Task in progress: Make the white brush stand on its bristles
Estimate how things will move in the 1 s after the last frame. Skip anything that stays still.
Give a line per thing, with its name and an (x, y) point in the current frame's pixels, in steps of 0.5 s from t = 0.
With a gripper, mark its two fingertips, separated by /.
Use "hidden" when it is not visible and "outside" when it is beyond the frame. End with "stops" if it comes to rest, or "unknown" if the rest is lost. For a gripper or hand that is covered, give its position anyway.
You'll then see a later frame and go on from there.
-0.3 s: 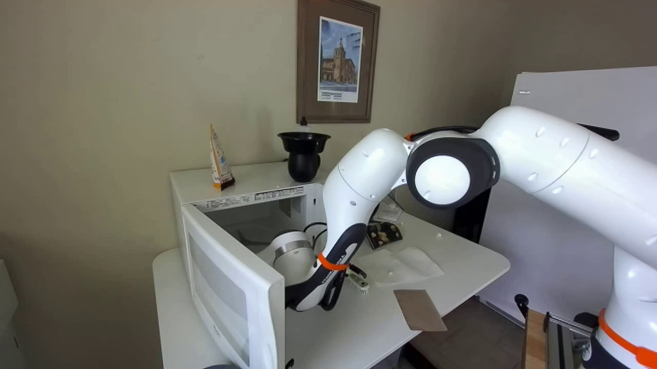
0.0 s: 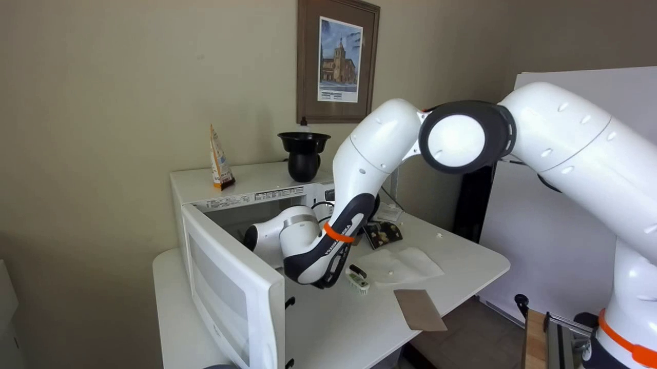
gripper: (342, 255)/(336, 272) (353, 242)/(339, 264) (371, 238)/(352, 253)

